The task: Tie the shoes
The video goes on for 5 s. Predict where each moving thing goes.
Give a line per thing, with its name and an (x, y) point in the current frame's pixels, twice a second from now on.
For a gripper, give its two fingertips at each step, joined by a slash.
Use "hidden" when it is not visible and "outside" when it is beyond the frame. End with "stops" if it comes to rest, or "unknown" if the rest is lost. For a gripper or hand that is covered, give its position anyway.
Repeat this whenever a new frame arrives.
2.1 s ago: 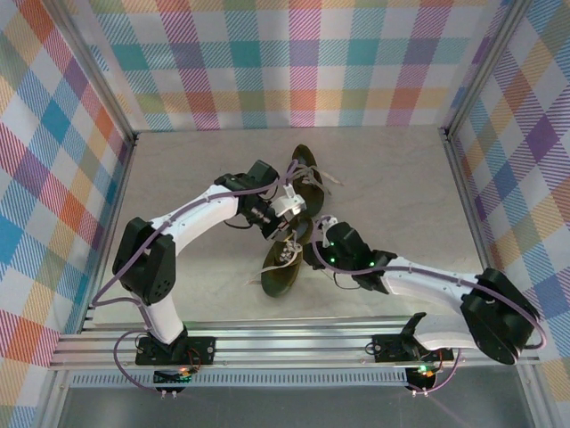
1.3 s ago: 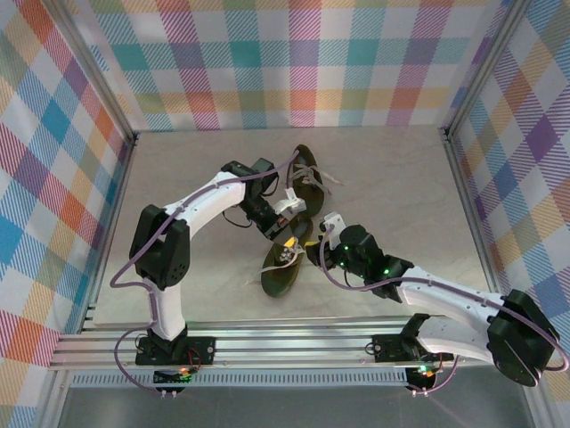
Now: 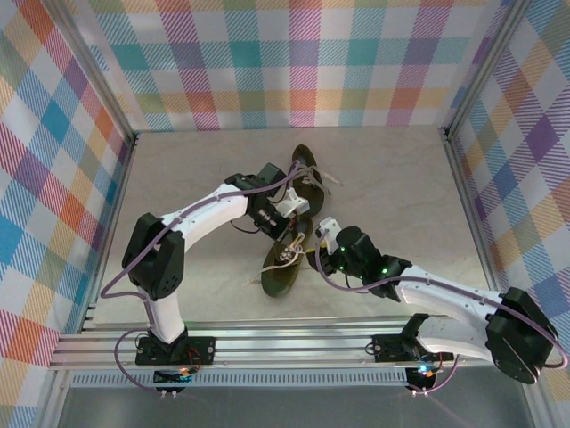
robot's right gripper: (309, 248)/(318, 242) (292, 246)/(300, 239) (289, 242)/(296, 234) (291, 238)/(294, 235) (296, 243)/(296, 243) (298, 247)/(298, 247) (300, 247)/(301, 246) (300, 255)/(306, 250) (303, 248)/(304, 248) (301, 266)/(301, 265) (306, 259)/(314, 251)

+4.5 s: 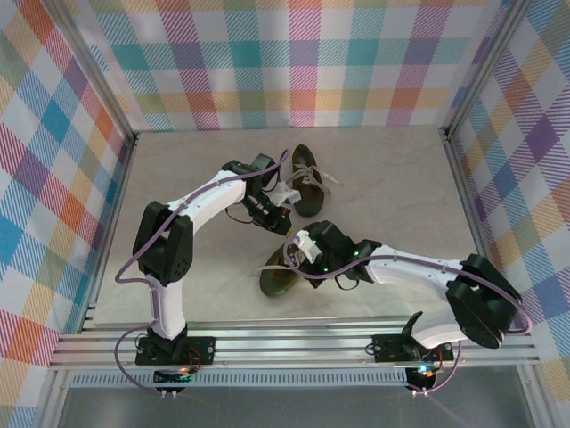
robot's left gripper: (288, 234)/(288, 234) (288, 243)/(289, 243) (290, 244)/(290, 244) (291, 245)/(291, 246) (291, 246)/(291, 246) (290, 245)/(290, 245) (290, 245)/(290, 245) (291, 247)/(291, 247) stops
robot's right gripper: (301, 266)/(302, 265) (306, 259)/(315, 251) (308, 252)/(312, 251) (301, 254)/(308, 254) (305, 257)/(306, 257) (306, 255)/(306, 255) (313, 259)/(313, 259) (309, 251)/(319, 249) (308, 254)/(308, 253) (306, 256)/(308, 256) (301, 254)/(306, 255)

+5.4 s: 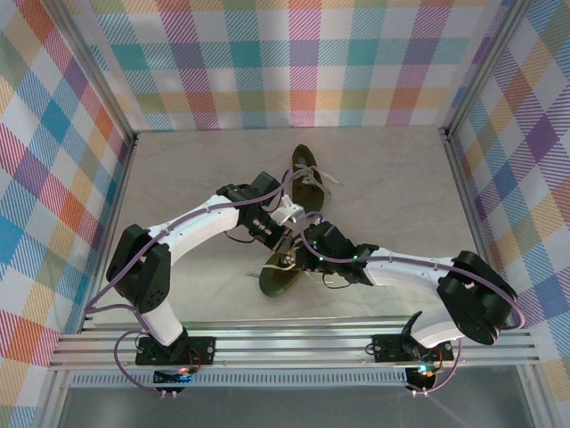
robot's left gripper: (292, 249)/(292, 249) (292, 249)/(292, 249) (292, 248)/(292, 249) (290, 247)/(290, 247) (290, 247)/(290, 247) (290, 247)/(290, 247) (286, 249)/(286, 249) (282, 245)/(282, 245) (279, 244)/(279, 244) (284, 249)/(284, 250) (286, 253)/(286, 253)
robot's right gripper: (298, 254)/(303, 254) (302, 251)/(306, 252) (300, 254)/(304, 254) (298, 252)/(304, 253) (297, 251)/(301, 251) (294, 251)/(298, 252) (299, 248)/(299, 248) (301, 249)/(301, 249) (316, 250)/(316, 250) (310, 252)/(317, 251) (302, 255)/(311, 254)

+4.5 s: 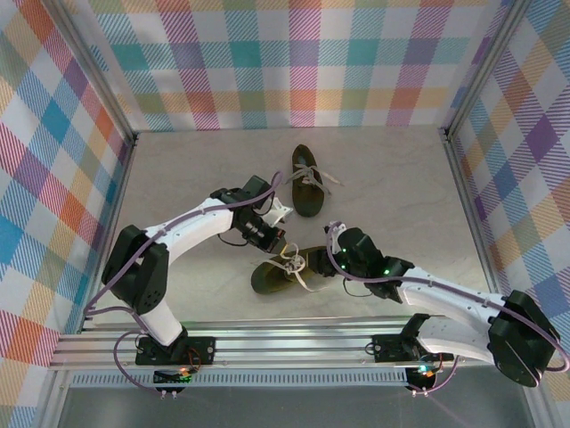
robot's left gripper: (284, 250)/(284, 250) (286, 253)/(286, 253) (287, 255)/(287, 255) (288, 256)/(288, 256) (291, 261)/(291, 261) (291, 259)/(291, 259) (291, 259)/(291, 259) stops
robot's right gripper: (309, 252)/(317, 251) (302, 255)/(310, 254) (305, 260)/(307, 260) (309, 264)/(312, 263) (317, 261)/(320, 261) (303, 263)/(303, 263) (304, 263)/(304, 263) (300, 262)/(304, 263) (297, 262)/(301, 262) (296, 262)/(297, 262) (299, 258)/(299, 258)

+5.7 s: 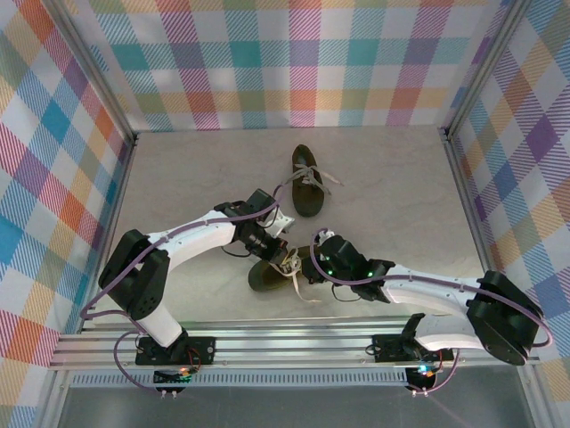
robot's right gripper: (303, 260)/(305, 260) (299, 259)/(306, 258) (305, 255)/(305, 255) (311, 254)/(311, 254) (305, 258)/(311, 257) (302, 253)/(303, 253) (301, 257)/(302, 257) (296, 258)/(302, 258) (292, 258)/(300, 257) (292, 257)/(294, 256) (295, 252)/(295, 252)

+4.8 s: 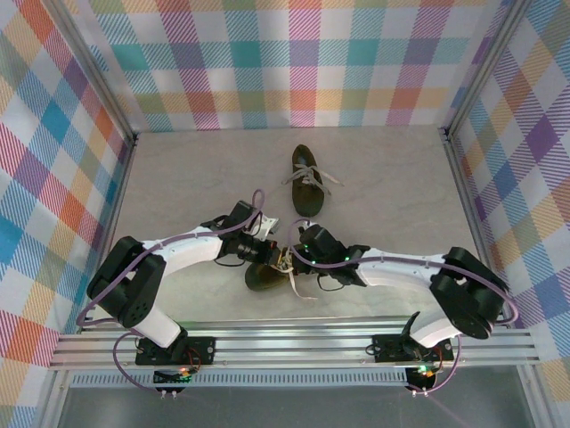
robot's left gripper: (280, 256)/(280, 256) (281, 253)/(281, 253) (281, 255)/(282, 255) (277, 252)/(278, 252) (268, 243)/(268, 243) (265, 243)/(265, 243) (263, 241)/(263, 241) (265, 241)/(266, 241) (266, 241)/(266, 241) (256, 241)/(257, 241) (252, 243)/(252, 243)
robot's right gripper: (295, 255)/(295, 255) (296, 252)/(296, 252) (299, 245)/(299, 245) (313, 251)/(313, 251) (323, 262)/(323, 262) (328, 267)/(328, 267) (331, 264)/(335, 263) (288, 239)/(306, 240) (290, 233)/(290, 233) (306, 243)/(306, 243) (312, 249)/(312, 249)

